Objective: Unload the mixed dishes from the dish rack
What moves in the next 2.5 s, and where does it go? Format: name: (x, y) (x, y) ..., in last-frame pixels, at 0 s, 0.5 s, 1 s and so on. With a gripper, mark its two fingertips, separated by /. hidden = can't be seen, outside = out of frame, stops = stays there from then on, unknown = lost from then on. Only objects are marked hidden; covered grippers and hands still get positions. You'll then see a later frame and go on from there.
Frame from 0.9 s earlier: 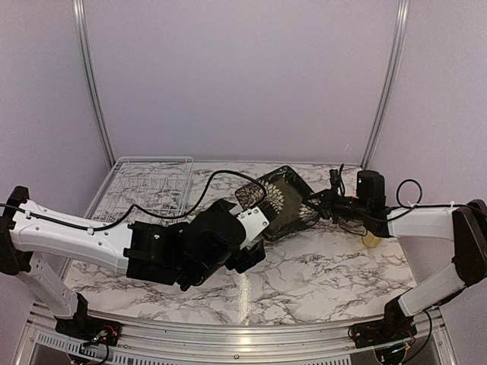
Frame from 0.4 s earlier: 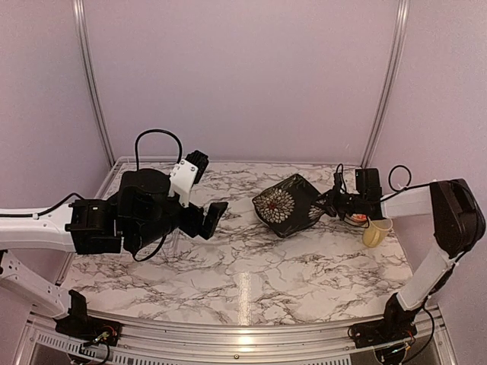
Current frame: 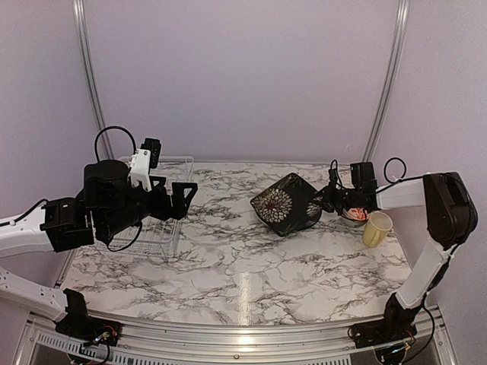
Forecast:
robot's left gripper: (165, 180)/(196, 186) (157, 183)/(187, 185) (162, 186)/(191, 189) (162, 186)/(191, 189) (151, 176)/(181, 178) (100, 137)/(129, 130)
robot's right gripper: (310, 199)/(311, 200) (308, 197)/(310, 199) (310, 199)/(313, 201) (310, 195)/(324, 201) (312, 179)/(334, 181) (366, 131)/(391, 131)

